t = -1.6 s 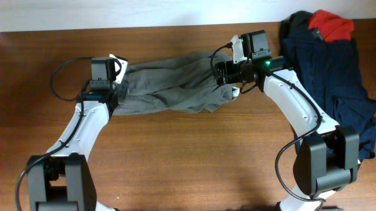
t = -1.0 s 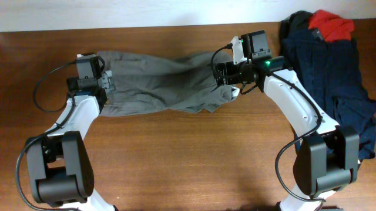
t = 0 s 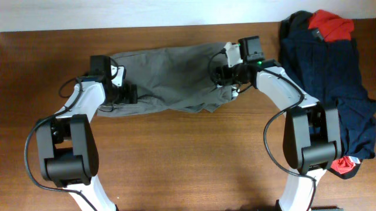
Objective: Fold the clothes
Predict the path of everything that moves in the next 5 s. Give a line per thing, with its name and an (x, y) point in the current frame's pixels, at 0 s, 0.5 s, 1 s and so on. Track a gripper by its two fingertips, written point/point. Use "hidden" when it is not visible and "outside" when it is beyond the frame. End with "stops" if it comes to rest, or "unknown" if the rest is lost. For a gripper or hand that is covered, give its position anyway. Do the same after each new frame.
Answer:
gray shorts: (167, 80) (167, 80) (167, 80) (167, 80) (167, 80) (163, 85) (152, 89) (151, 90) (170, 84) (178, 83) (183, 84)
robot's left gripper: (113, 97)/(136, 96) (98, 89)/(124, 86) (89, 99)/(112, 93) (100, 99)/(117, 94) (111, 96)/(112, 96) (103, 101)/(104, 101) (86, 100)/(87, 99) (90, 96)/(92, 96) (138, 61)/(139, 61) (185, 72)/(186, 72) (184, 69)/(193, 72)
robot's right gripper: (213, 77)/(232, 73) (218, 81)/(236, 79) (217, 81)/(234, 79) (217, 81)/(234, 80) (217, 81)/(234, 80) (217, 82)/(233, 82) (217, 74)/(217, 74) (201, 92)/(201, 92) (201, 92)/(201, 92) (202, 92)/(202, 92) (229, 54)/(229, 54)

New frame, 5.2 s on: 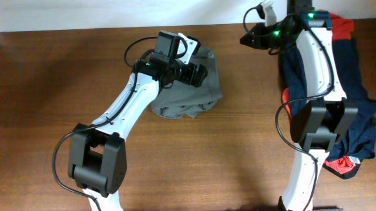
gray shorts: (184, 84) (183, 83) (183, 83) (182, 83) (182, 84) (182, 84) (180, 84) (117, 83) (102, 83) stops
robot's left gripper: (183, 62)/(207, 71) (132, 54)/(158, 54) (115, 61)/(142, 60) (113, 62)/(140, 61) (116, 62)/(143, 61) (171, 82)/(171, 82) (161, 90)/(161, 90) (98, 85)/(98, 85) (78, 84)/(83, 81) (125, 72)/(137, 79) (125, 82)/(137, 89)
robot's right gripper: (241, 42)/(241, 42) (216, 63)/(231, 62) (212, 79)/(227, 77) (210, 82)/(213, 82) (206, 70)/(226, 69) (251, 50)/(272, 57) (251, 50)/(271, 57) (248, 51)/(269, 57) (244, 52)/(266, 58) stops

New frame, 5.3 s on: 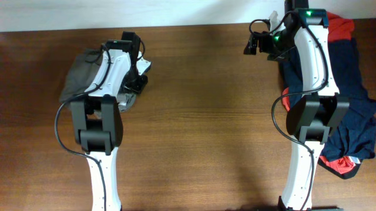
gray shorts: (100, 83) (93, 81) (71, 78) (62, 75) (62, 75) (60, 75) (55, 72) (52, 68) (50, 66) stops
robot's left gripper: (129, 87)/(140, 92) (133, 80)/(133, 80) (91, 61)/(91, 61) (63, 27)/(77, 8) (62, 55)/(83, 54) (89, 75)/(106, 81) (87, 74)/(98, 76) (78, 52)/(86, 51) (81, 48)/(107, 46) (61, 46)/(71, 43) (87, 59)/(87, 59)
robot's right gripper: (244, 52)/(267, 58) (244, 53)/(267, 59) (244, 53)/(267, 59) (244, 58)/(267, 64) (244, 58)/(267, 63) (244, 60)/(267, 65) stops

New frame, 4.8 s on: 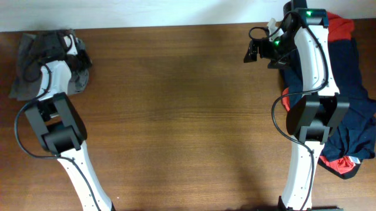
robot's left gripper: (85, 60)/(85, 60) (94, 55)/(94, 55) (104, 42)/(105, 42) outside/(96, 3) outside/(96, 3) stops
robot's right gripper: (244, 61)/(267, 66) (244, 61)/(267, 66) (246, 55)/(268, 59) (271, 18)/(302, 21) (293, 22)/(331, 22) (307, 19)/(356, 7) (276, 90)/(315, 79) (260, 129)/(292, 121) (259, 131)/(289, 124) stops

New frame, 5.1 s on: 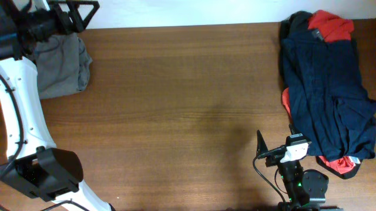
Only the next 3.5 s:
robot's left gripper: (79, 8)/(98, 8) (86, 22)/(124, 21) (93, 93)/(127, 92) (89, 126)/(122, 124) (94, 136)/(125, 133) stops

